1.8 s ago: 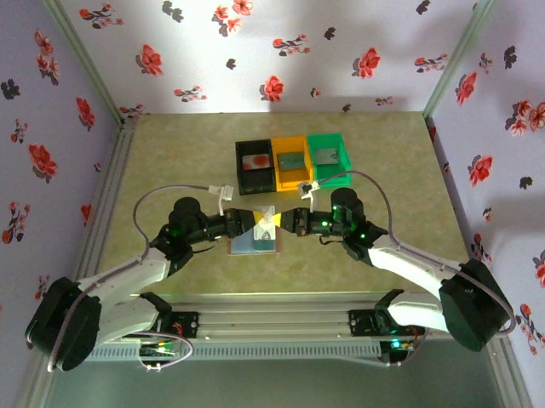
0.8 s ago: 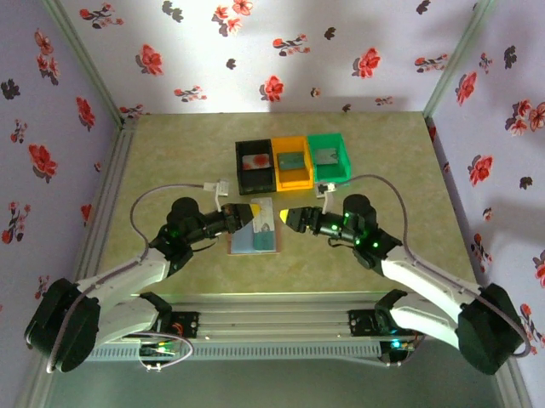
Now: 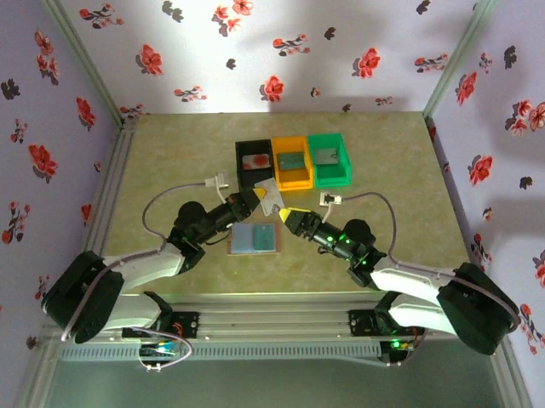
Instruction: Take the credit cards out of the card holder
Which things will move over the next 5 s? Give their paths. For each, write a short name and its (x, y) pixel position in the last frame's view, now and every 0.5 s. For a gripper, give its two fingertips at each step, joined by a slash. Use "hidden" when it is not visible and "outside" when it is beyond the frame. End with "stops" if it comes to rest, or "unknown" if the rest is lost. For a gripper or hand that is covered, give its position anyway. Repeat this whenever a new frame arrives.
white credit card: (270, 196) (271, 197) (271, 196) (271, 196) (275, 198) (277, 211) (272, 226) (268, 233) (268, 231) (270, 221) (272, 216)
robot's left gripper: (265, 191)/(265, 191) (267, 192)/(267, 192) (266, 191)/(266, 191) (266, 190)/(267, 190) (266, 196)/(267, 194) (250, 198)/(256, 198) (254, 216)/(263, 218) (262, 227)/(265, 229) (264, 229)/(264, 229) (264, 217)/(264, 217) (269, 213)/(269, 213)
robot's right gripper: (282, 211)/(288, 210) (278, 207)/(281, 206) (278, 204)/(279, 204) (278, 204)/(279, 204) (282, 205)/(282, 205) (291, 215)/(291, 215) (282, 229)/(282, 229) (279, 236)/(279, 236) (278, 238)/(278, 238) (280, 238)/(281, 234) (278, 232)/(278, 228)

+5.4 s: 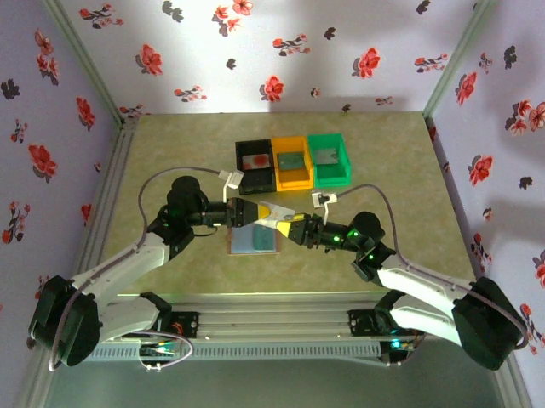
white credit card: (274, 216) (275, 215) (283, 205) (307, 178) (327, 157) (329, 150) (327, 152) stops
robot's left gripper: (270, 212)/(270, 212) (270, 210)/(270, 210) (267, 211)/(270, 211) (225, 189)/(244, 193) (196, 198)/(225, 199) (187, 200)/(218, 201) stops
robot's right gripper: (279, 225)/(280, 222) (279, 223)/(279, 223) (284, 218)/(284, 218) (313, 184)/(313, 184) (328, 156)/(328, 156) (327, 153)/(327, 153) (325, 156)/(325, 156) (323, 155)/(324, 155) (322, 158)/(322, 158) (321, 155)/(323, 156) (321, 153)/(325, 155)

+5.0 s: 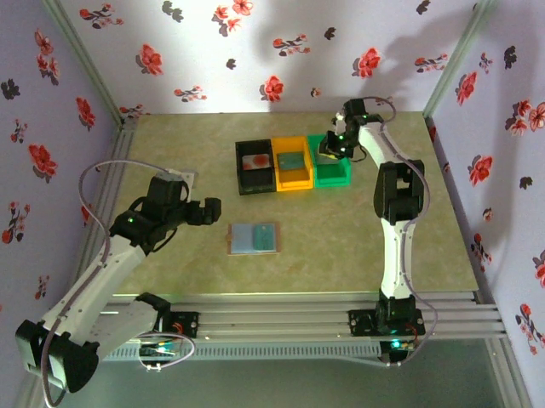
robot's left gripper: (184, 201)/(215, 204) (184, 201)/(215, 204) (183, 201)/(215, 204) (183, 200)/(214, 202) (182, 200)/(213, 201) (210, 211)/(235, 204) (233, 223)/(254, 215) (245, 228)/(263, 220) (248, 233)/(262, 227) (250, 236)/(262, 231) (252, 237)/(262, 233)
robot's right gripper: (321, 153)/(325, 155) (323, 152)/(328, 154) (325, 152)/(331, 154) (326, 147)/(334, 149) (328, 133)/(336, 136) (295, 173)/(301, 176) (276, 214)/(280, 215) (271, 224)/(274, 225) (270, 227)/(273, 228) stops

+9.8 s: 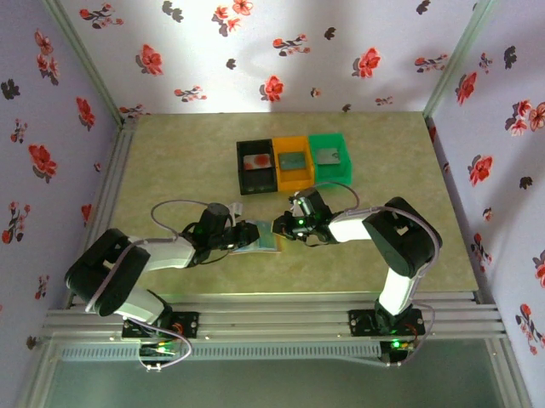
teal credit card: (265, 235) (264, 235) (264, 235) (262, 233) (257, 230) (252, 227) (255, 225) (259, 223) (261, 221) (261, 221) (267, 210)
robot's left gripper: (259, 234)/(261, 233) (259, 235)/(261, 234) (261, 234)/(261, 233) (255, 232)/(255, 232) (251, 231)/(251, 230) (246, 227)/(246, 227) (246, 226)/(246, 226) (251, 223)/(252, 223) (254, 220)/(254, 220) (251, 221)/(255, 220) (244, 222)/(251, 220)
robot's right gripper: (272, 230)/(274, 231) (272, 230)/(274, 231) (272, 230)/(274, 231) (272, 230)/(273, 231) (272, 231)/(273, 231) (272, 231)/(274, 232) (268, 220)/(275, 222) (266, 221)/(272, 222) (264, 218)/(266, 218) (265, 219)/(265, 219) (272, 209)/(272, 209)

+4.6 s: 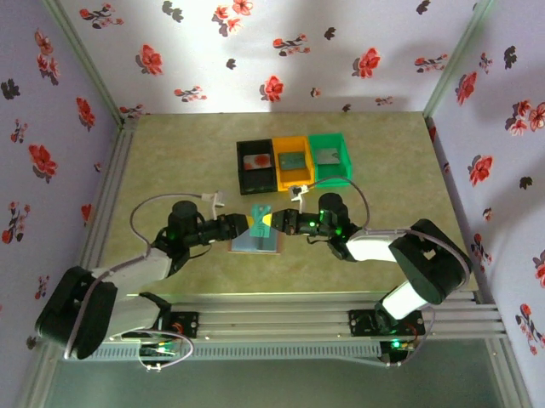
teal credit card: (261, 221) (269, 208) (277, 195) (276, 195) (277, 194) (276, 191) (267, 201) (268, 216) (268, 228) (266, 233) (264, 235)
robot's left gripper: (249, 221)/(254, 220) (246, 223)/(252, 221) (262, 216)/(266, 214) (270, 203)/(273, 202) (271, 202)/(272, 202) (270, 199)/(270, 199) (260, 207)/(260, 207) (259, 225)/(259, 225) (261, 232)/(261, 232) (257, 237)/(257, 237) (255, 236)/(255, 236)
robot's right gripper: (265, 219)/(265, 219) (275, 206)/(275, 206) (281, 195)/(281, 195) (280, 195)/(280, 195) (281, 194)/(281, 194) (282, 194)/(283, 195) (293, 189)/(298, 190) (285, 205)/(291, 205) (279, 219)/(283, 217) (276, 228)/(278, 226) (273, 234)/(274, 233)

